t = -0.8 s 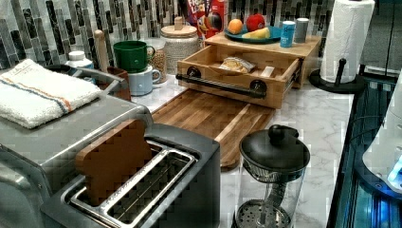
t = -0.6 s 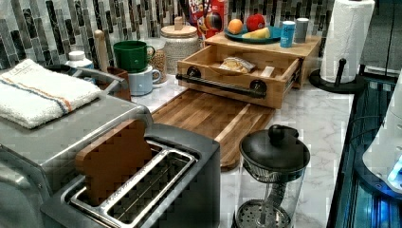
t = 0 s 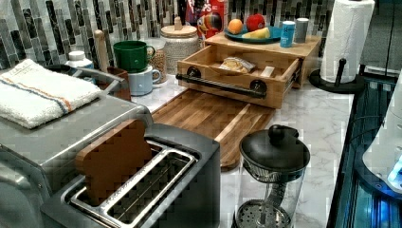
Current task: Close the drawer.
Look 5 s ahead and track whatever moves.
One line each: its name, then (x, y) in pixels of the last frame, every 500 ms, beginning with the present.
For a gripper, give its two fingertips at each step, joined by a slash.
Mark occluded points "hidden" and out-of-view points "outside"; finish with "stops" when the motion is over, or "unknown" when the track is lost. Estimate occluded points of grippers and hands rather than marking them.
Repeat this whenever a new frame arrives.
wooden drawer with black handle: (239, 74) (239, 74) (239, 74) (239, 74) (239, 74) (239, 74) (239, 74) (242, 71) (247, 67) (253, 62) (260, 56)
black robot gripper: (182, 21)/(201, 16) (184, 44)/(208, 40) (185, 58)/(195, 54) (180, 68)/(184, 66) (190, 93)/(192, 91) (201, 101)/(203, 99) (209, 102)/(211, 100) (216, 94)/(218, 92) (223, 89)/(225, 87) (229, 82)/(231, 81) (236, 75)/(238, 73)

